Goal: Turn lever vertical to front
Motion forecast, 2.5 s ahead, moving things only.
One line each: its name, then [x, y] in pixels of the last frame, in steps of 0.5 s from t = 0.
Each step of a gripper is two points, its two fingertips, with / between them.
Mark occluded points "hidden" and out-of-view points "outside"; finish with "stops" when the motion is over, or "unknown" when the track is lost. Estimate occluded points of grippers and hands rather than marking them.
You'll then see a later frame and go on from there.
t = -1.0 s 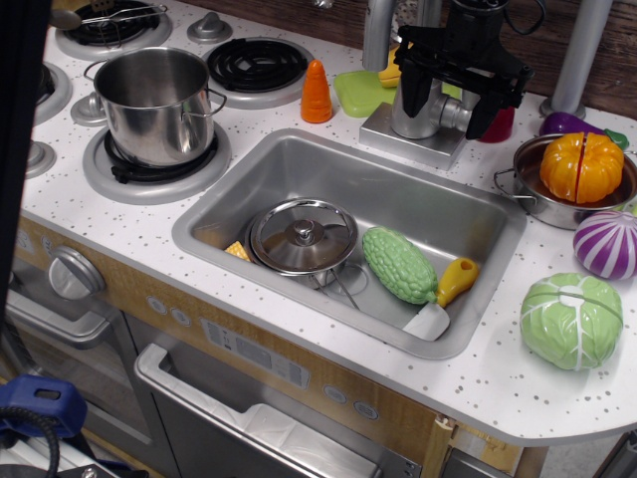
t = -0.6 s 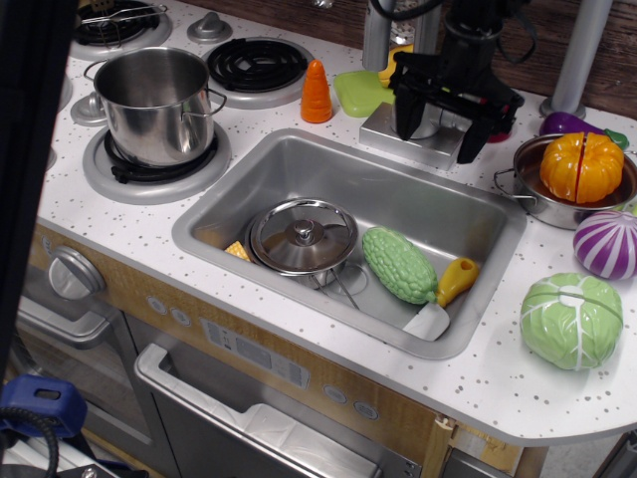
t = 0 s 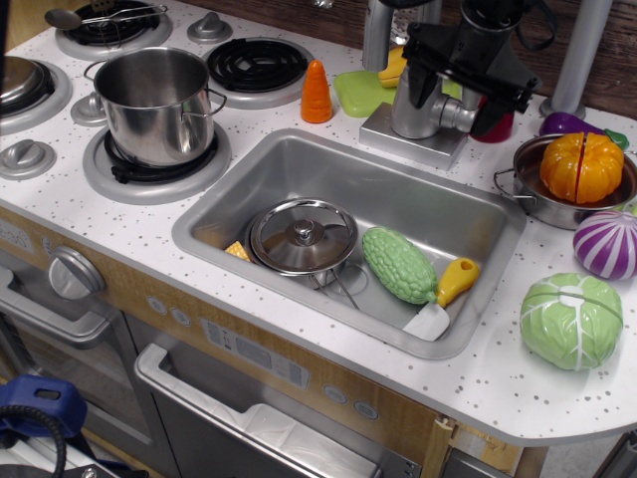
black robot gripper: [416, 108]/[477, 135] [429, 87]/[488, 114] [438, 71]/[498, 96] [453, 75]/[497, 95] [457, 77]/[489, 92] [449, 94]/[483, 107]

